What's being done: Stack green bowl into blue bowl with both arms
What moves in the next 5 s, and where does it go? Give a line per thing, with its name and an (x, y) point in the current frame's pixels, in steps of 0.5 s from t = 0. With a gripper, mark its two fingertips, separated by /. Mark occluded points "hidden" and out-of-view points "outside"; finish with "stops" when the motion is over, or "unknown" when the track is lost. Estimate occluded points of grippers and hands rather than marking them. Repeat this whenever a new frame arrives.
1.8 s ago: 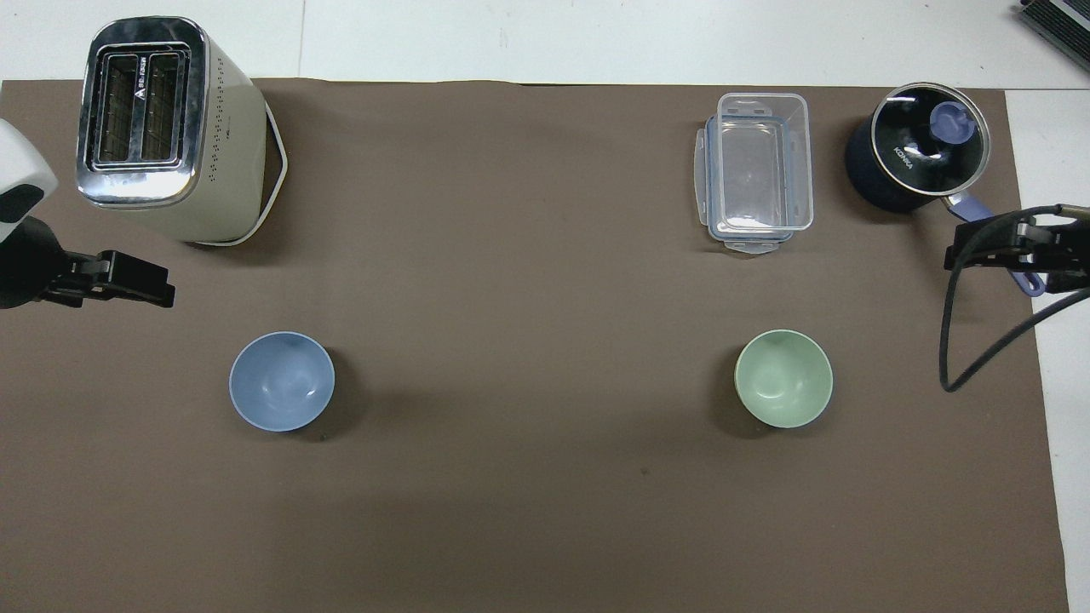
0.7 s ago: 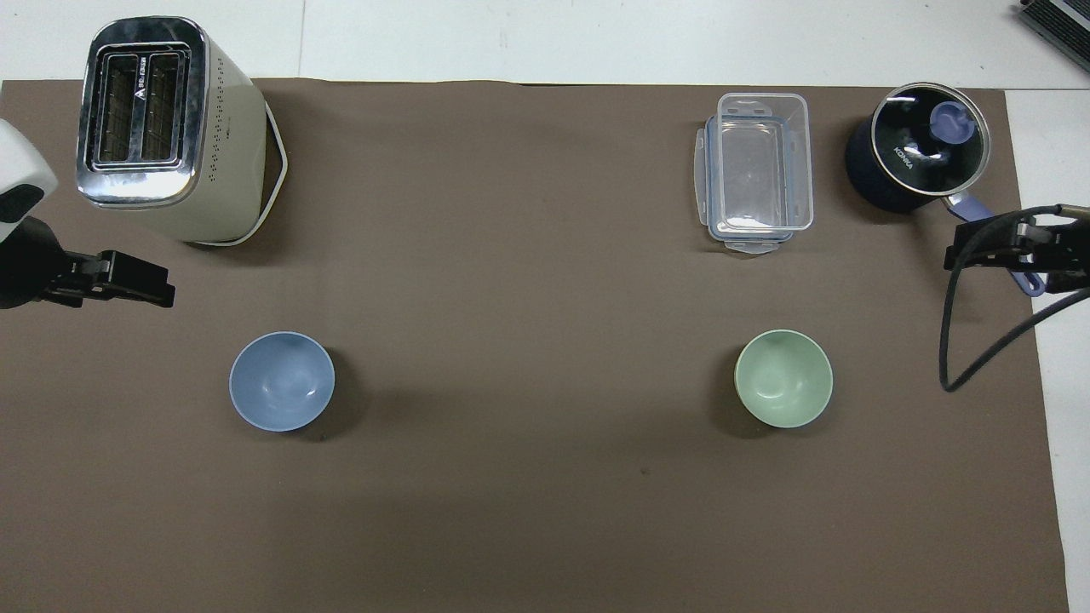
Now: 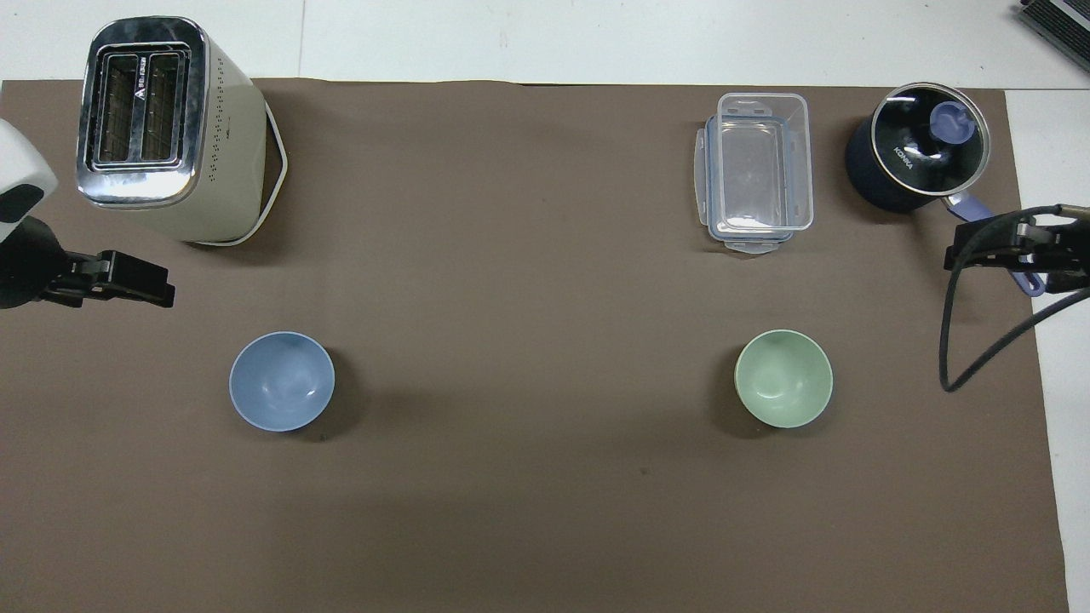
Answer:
robot's left gripper: (169, 297)/(83, 298) (169, 297)/(83, 298) (169, 297)/(83, 298) (170, 298)/(85, 298) (166, 297)/(81, 299) (161, 296)/(77, 293) (177, 311)/(103, 307) (223, 332)/(157, 329) (260, 341)/(198, 340) (279, 347)/(220, 348) (279, 347)/(224, 351)

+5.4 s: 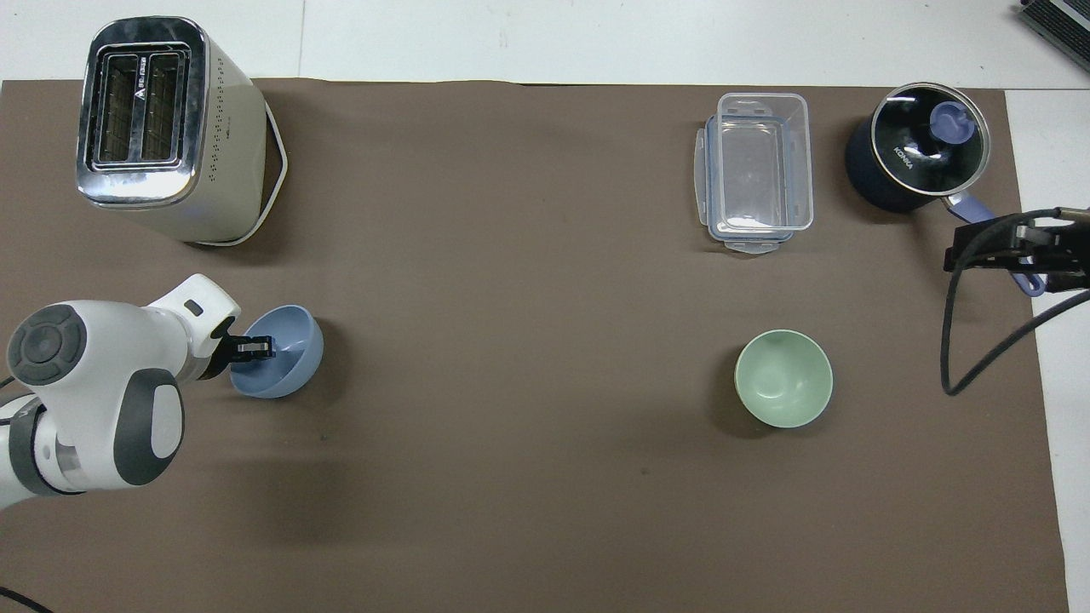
blue bowl: (276, 351) (289, 346) (277, 333) (333, 331) (432, 342) (500, 362) (520, 388) (516, 409) stops
robot's left gripper: (271, 350)/(241, 353) (259, 349)/(253, 350) (241, 338)/(237, 338) (293, 333)/(289, 333) (395, 342)/(391, 342) (457, 360)/(453, 360) (481, 393)/(478, 393) (486, 396)/(452, 396) (461, 365)/(397, 369) (382, 314)/(311, 317) (235, 286)/(157, 279)
robot's right gripper: (1047, 280)/(951, 262) (1048, 280)/(951, 262) (1048, 280)/(951, 262) (1048, 280)/(951, 262) (1048, 280)/(951, 262) (1048, 280)/(951, 262) (1048, 280)/(951, 262) (1048, 280)/(951, 262) (1048, 280)/(951, 262) (1046, 282)/(949, 264) (993, 293)/(906, 277)

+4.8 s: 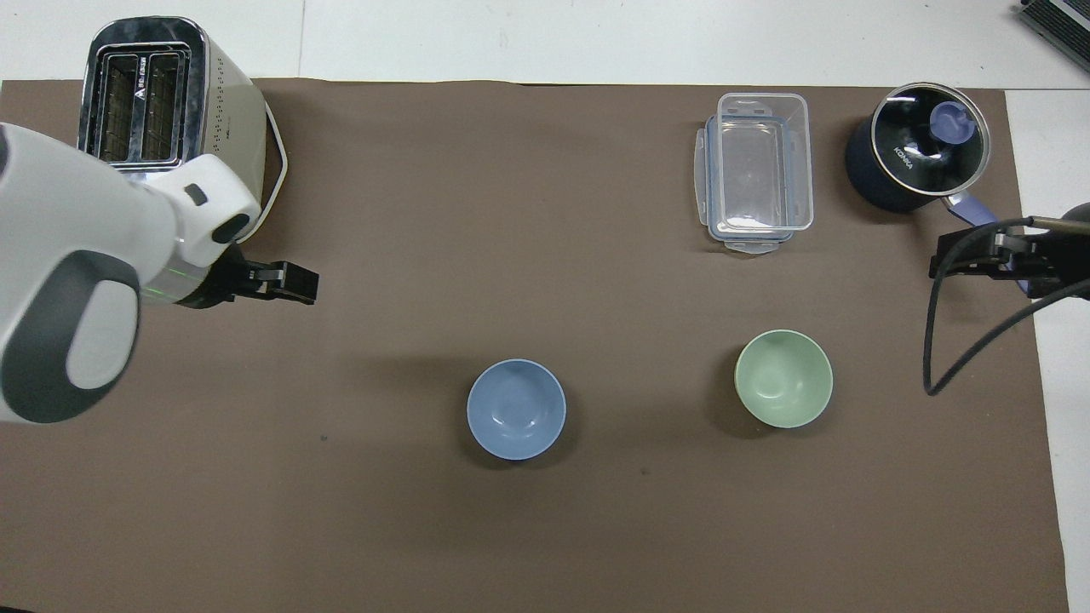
green bowl: (783, 378) (783, 378) (783, 378) (783, 378) (783, 378) (783, 378) (774, 381) (674, 378) (579, 409) (527, 417) (518, 414)
robot's left gripper: (311, 296)/(238, 294) (185, 290)/(100, 281) (155, 299)/(63, 288) (157, 286)/(64, 281) stops
robot's right gripper: (1029, 287)/(936, 269) (934, 307)/(859, 293) (863, 332)/(801, 322) (852, 346)/(792, 347) (850, 358)/(793, 363) (827, 376)/(808, 379) (819, 377)/(815, 378) (725, 375)/(721, 375) (629, 413)/(625, 412) (579, 430)/(576, 429) (568, 425)/(564, 424)

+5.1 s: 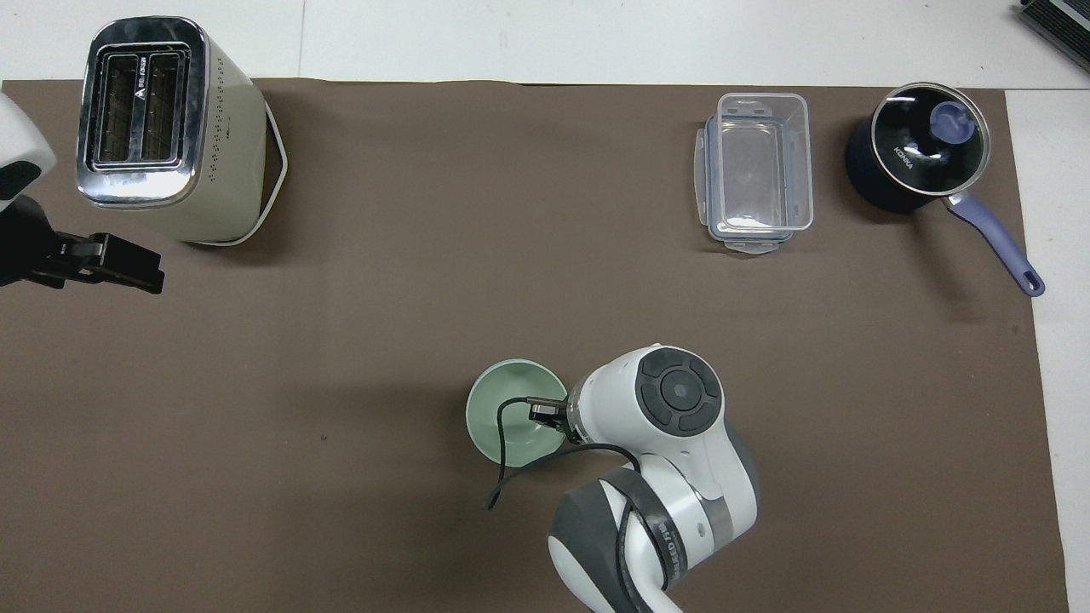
robot's right gripper: (568, 426)/(565, 425) (572, 427)/(561, 424) (591, 416)/(541, 404) (687, 378)/(618, 366) (867, 312)/(786, 299) (963, 276)/(869, 262) (1033, 282)/(932, 266) (1039, 282)/(936, 270) (1051, 283)/(948, 277) (1063, 283)/(960, 277) (1063, 283)/(960, 277)

